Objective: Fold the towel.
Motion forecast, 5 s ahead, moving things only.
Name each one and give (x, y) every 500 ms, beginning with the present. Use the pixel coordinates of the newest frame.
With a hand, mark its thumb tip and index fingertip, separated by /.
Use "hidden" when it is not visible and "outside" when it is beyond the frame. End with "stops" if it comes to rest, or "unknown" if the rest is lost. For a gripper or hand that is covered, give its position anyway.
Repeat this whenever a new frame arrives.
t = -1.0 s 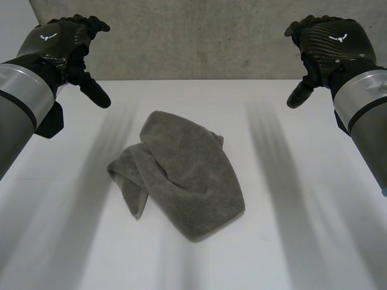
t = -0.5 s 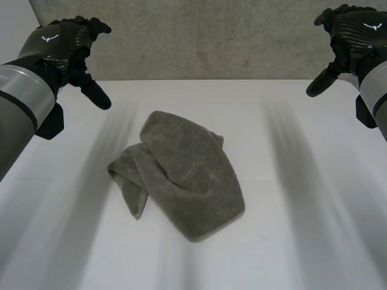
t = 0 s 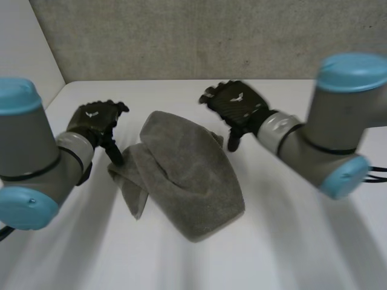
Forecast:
grey towel: (181, 175) (181, 175) (181, 175) (180, 173) (186, 175) (224, 202) (240, 212) (237, 206) (221, 179) (204, 152) (206, 152)
left robot hand: (119, 161)/(128, 110) (121, 175)/(129, 163) (133, 189)/(144, 157) (127, 190)/(139, 133) (122, 188)/(133, 129) (126, 184)/(139, 125) (135, 177)/(148, 136) (142, 173)/(155, 156) (133, 188)/(146, 168) (123, 202)/(137, 179) (118, 183)/(131, 163)
right robot hand: (232, 149)/(201, 101) (202, 180)/(179, 161) (242, 186)/(216, 154) (225, 184)/(204, 146) (217, 178)/(203, 153) (249, 189)/(215, 144) (249, 179)/(219, 142) (236, 162)/(220, 146) (252, 176)/(232, 155) (267, 189)/(244, 164) (287, 179)/(265, 154)

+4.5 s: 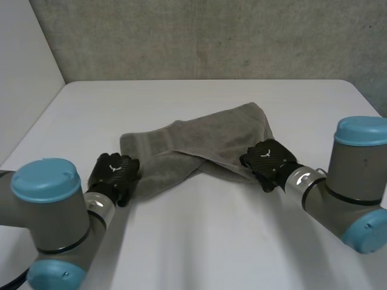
grey towel: (204, 152) (206, 152) (207, 152) (210, 139) (218, 73) (222, 37) (206, 119) (202, 153) (204, 154) stops
left robot hand: (123, 202)/(137, 179) (118, 183)/(131, 163) (113, 164)/(125, 147) (109, 148)/(120, 134) outside outside (108, 164)/(115, 149) (96, 160)/(102, 144) (89, 157)/(94, 141) stops
right robot hand: (267, 189)/(244, 164) (287, 179)/(265, 154) (307, 170)/(286, 145) (325, 147)/(305, 124) (332, 71)/(319, 56) (331, 32)/(322, 22) (299, 142)/(283, 124) (296, 195)/(265, 166) (297, 197)/(259, 167) (286, 191)/(252, 167) (279, 189)/(246, 168)

